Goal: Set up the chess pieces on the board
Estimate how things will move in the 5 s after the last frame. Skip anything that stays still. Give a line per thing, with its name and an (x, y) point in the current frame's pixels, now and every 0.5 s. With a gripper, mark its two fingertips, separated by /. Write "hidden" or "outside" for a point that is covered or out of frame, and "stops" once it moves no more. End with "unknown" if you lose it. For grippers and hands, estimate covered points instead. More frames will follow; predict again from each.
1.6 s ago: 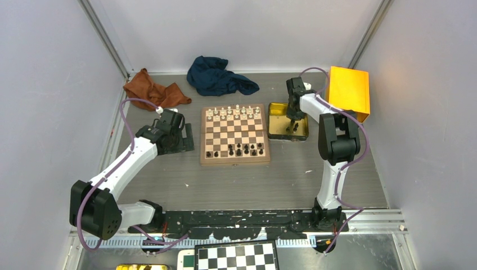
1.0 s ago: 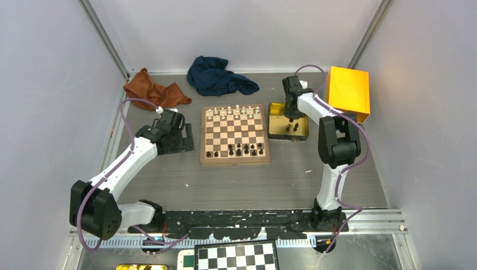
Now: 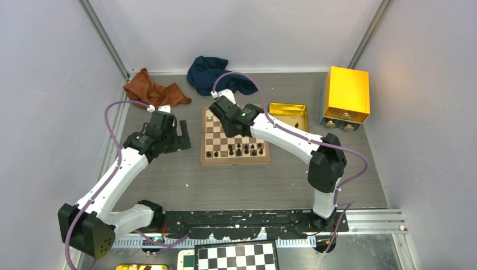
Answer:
robot's right gripper: (232, 130)/(234, 129) (222, 142)/(224, 141) (222, 148)/(224, 147) (220, 149)/(222, 148) (223, 150)/(224, 149) stops

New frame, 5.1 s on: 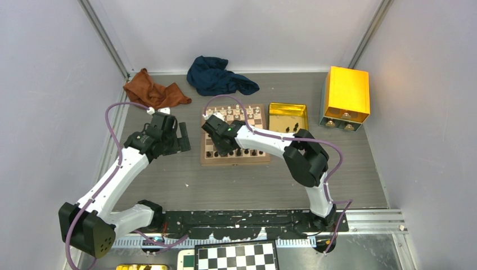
robot's right gripper: (223, 152)/(225, 151) (222, 153)/(226, 151) (220, 150)/(224, 148) (228, 133)/(232, 131) (281, 108)/(292, 109) (292, 120)/(300, 121) (294, 123)/(300, 124) (296, 123)/(301, 125) (297, 123)/(299, 124) (297, 119)/(299, 120) (279, 108)/(281, 108)

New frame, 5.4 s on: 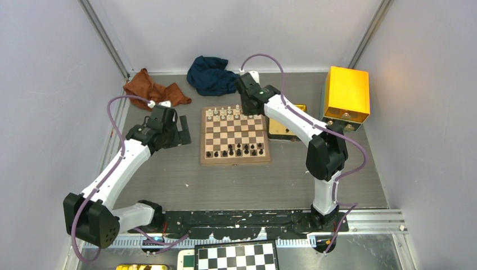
robot's right gripper: (249, 112)/(251, 111) (227, 132)/(229, 131) (221, 141)/(223, 140) (222, 144)/(223, 144) (223, 147)/(224, 146) (222, 147)/(224, 147) (222, 147)/(224, 146) (223, 146)/(225, 145) (223, 146)/(225, 145) (222, 148)/(226, 146) (220, 144)/(224, 142)

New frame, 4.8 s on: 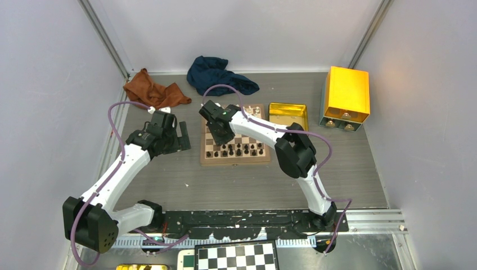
black chess pawn: hidden hidden (288, 129) (288, 129) (288, 129) (288, 129) (288, 129) (288, 129) (287, 118) hidden hidden
robot's right gripper: (220, 145)/(224, 143) (231, 126)/(238, 124) (277, 110)/(286, 110) (284, 118)/(293, 120) (283, 124)/(291, 125) (285, 126)/(291, 128) (287, 128)/(290, 128) (288, 128)/(289, 128) (289, 117)/(291, 118) (254, 110)/(256, 110) (225, 128)/(226, 128)

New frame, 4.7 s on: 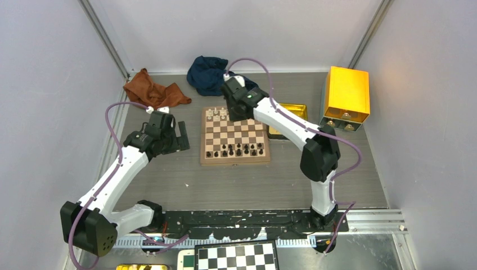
robot's right gripper: (236, 118)/(237, 118) (220, 135)/(221, 134) (217, 141)/(218, 140) (217, 145)/(218, 145) (216, 147)/(218, 147) (215, 147)/(217, 146) (214, 148)/(218, 146) (214, 148)/(218, 146) (220, 127)/(225, 125) (270, 115)/(281, 115) (288, 125)/(299, 127)

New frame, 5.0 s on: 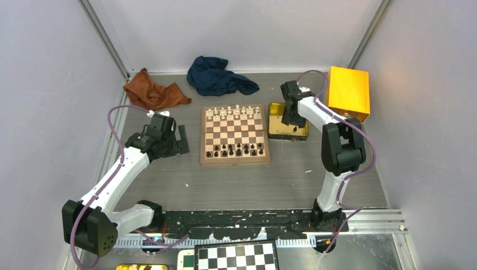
black chess pawn: (295, 129) (295, 129) (295, 129) (295, 129) (294, 126) hidden hidden hidden (208, 144) stops
robot's right gripper: (289, 125)/(299, 127) (292, 124)/(300, 126) (293, 125)/(299, 127) (294, 126)/(297, 127) (295, 126)/(297, 127) (273, 108)/(275, 108) (226, 119)/(227, 119) (208, 137)/(210, 136) (207, 143)/(209, 143) stops

